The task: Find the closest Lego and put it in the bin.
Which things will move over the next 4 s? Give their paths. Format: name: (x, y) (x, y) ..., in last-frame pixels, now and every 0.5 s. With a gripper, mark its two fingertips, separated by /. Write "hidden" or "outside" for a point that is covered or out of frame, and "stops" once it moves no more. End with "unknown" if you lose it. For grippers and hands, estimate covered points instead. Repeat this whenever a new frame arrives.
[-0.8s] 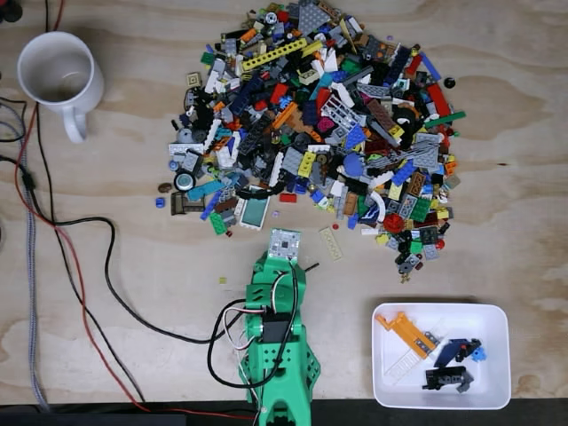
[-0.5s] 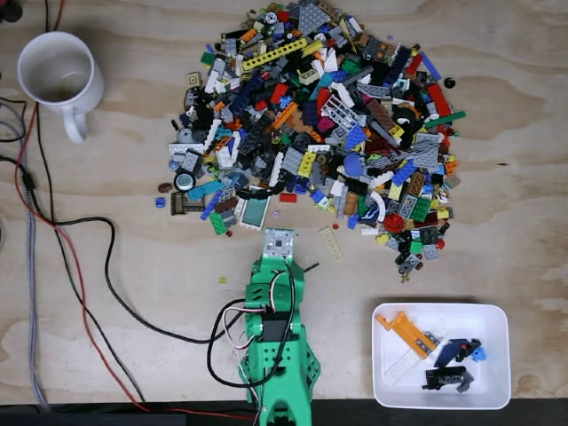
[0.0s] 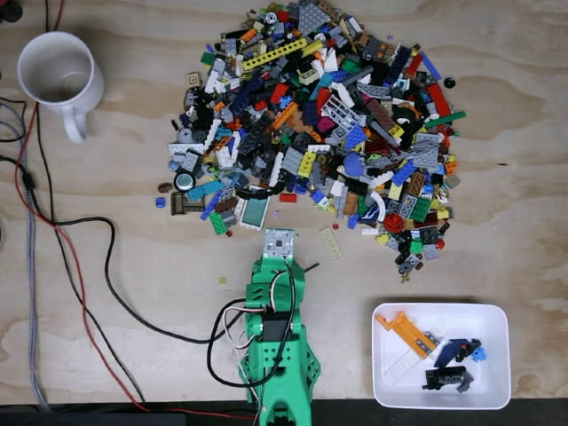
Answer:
long white Lego piece: (276, 170) (276, 170) hidden hidden hidden hidden (380, 278) hidden (399, 357)
gripper: (281, 256)/(281, 256) (278, 244)/(276, 244) (279, 198)/(268, 192) (283, 188)/(280, 187) (294, 225)/(291, 224) (324, 267)/(321, 265) (400, 329)/(399, 325) (429, 368)/(428, 348) (336, 282)/(336, 282)

